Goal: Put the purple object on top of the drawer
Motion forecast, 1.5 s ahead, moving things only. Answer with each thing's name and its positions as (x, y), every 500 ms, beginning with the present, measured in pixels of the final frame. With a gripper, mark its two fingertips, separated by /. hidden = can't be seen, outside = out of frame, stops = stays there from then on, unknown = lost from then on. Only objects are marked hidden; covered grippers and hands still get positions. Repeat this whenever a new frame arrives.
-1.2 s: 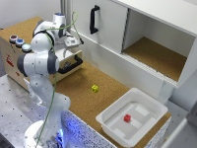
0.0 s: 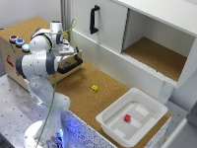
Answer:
small purple block: hidden (58, 59) (58, 49) hidden
gripper: (62, 60)/(54, 61) (62, 56)/(58, 57) (59, 43)/(55, 44) (50, 35)/(45, 36)

